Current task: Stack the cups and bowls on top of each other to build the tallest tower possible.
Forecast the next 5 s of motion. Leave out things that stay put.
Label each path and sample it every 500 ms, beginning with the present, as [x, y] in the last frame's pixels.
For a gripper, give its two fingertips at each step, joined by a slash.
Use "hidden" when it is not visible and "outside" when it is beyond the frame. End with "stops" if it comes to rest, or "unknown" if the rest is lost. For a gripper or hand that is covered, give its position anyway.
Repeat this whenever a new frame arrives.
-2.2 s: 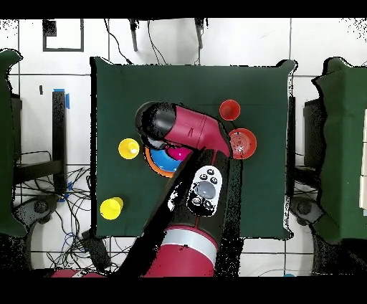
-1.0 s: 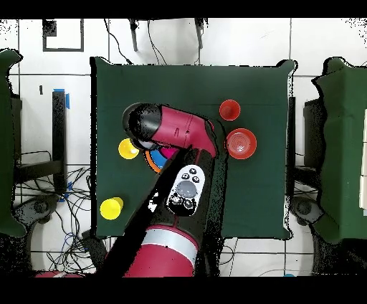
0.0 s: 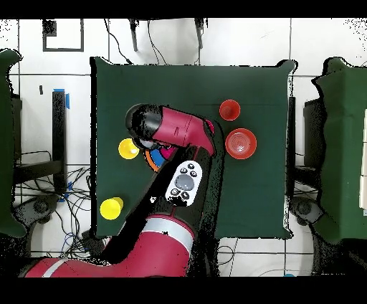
gripper: [166, 139]/[166, 139] [168, 134]/[169, 135] [164, 128]/[173, 135] [163, 127]/[172, 134] [172, 126]/[180, 134] [179, 122]/[189, 133] [231, 128]/[239, 140] [251, 162]/[258, 173] [247, 172]/[255, 182] [242, 175]/[250, 183] [240, 179]/[249, 187]

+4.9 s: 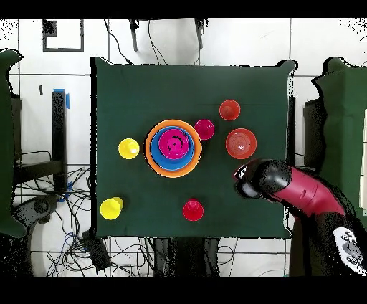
gripper: [240, 178]/[249, 186] [239, 179]/[248, 186] [238, 176]/[246, 183] [244, 166]/[253, 174] [250, 161]/[258, 168] [253, 156]/[261, 163] [256, 149]/[264, 156] [246, 145]/[254, 152] [235, 146]/[244, 152] [233, 149]/[241, 156] [233, 150]/[242, 156]

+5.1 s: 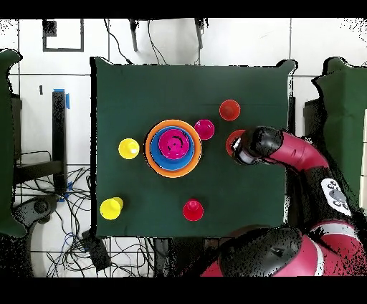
red bowl: [241, 145] [241, 145] [241, 145] [241, 145] [241, 145] [241, 145] [241, 146] [241, 146] [237, 149] [237, 155] [242, 154]
gripper: [234, 151]/[242, 157] [242, 148]/[250, 155] [239, 151]/[247, 158] [237, 153]/[245, 160] [239, 154]/[247, 161] [238, 154]/[246, 161] [236, 156]/[244, 163] [236, 157]/[244, 163] [239, 158]/[246, 165] [241, 158]/[248, 164] [246, 155]/[251, 159]

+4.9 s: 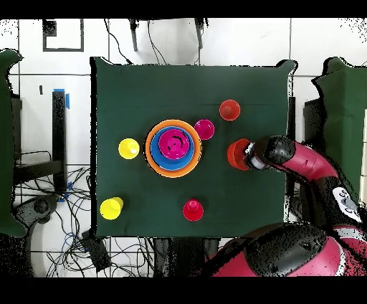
red bowl: [242, 154] [243, 153] [243, 151] [244, 150] [242, 151] [241, 151] [241, 151] [242, 146] [244, 144] [244, 141] [246, 139]
gripper: [245, 155]/[250, 160] [247, 154]/[251, 158] [247, 153]/[252, 157] [249, 151]/[253, 155] [250, 148]/[258, 155] [249, 148]/[257, 154] [250, 145]/[259, 151] [253, 148]/[254, 149] [256, 145]/[257, 146] [256, 144]/[256, 144] [256, 150]/[256, 150]

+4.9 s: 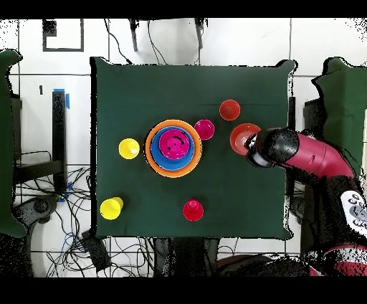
red bowl: [246, 139] [245, 141] [236, 142] [223, 140] [220, 139] [239, 148] [245, 156] [248, 163] [249, 167] stops
gripper: [256, 150]/[256, 150] [257, 154]/[257, 154] [253, 153]/[253, 153] [238, 150]/[238, 150] [235, 148]/[235, 148] [253, 158]/[253, 158] [257, 167]/[257, 167] [252, 168]/[256, 171] [249, 167]/[258, 173] [248, 165]/[256, 171] [237, 153]/[246, 158]

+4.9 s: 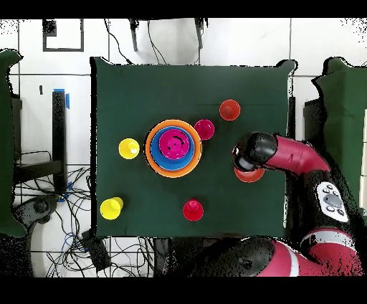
gripper: [240, 155]/[249, 161] [228, 145]/[238, 150] [228, 146]/[237, 151] [232, 147]/[242, 153] [237, 144]/[246, 150] [239, 143]/[248, 149] [239, 143]/[248, 149] [237, 132]/[247, 138] [232, 124]/[241, 130] [230, 118]/[239, 123] [232, 111]/[241, 116]

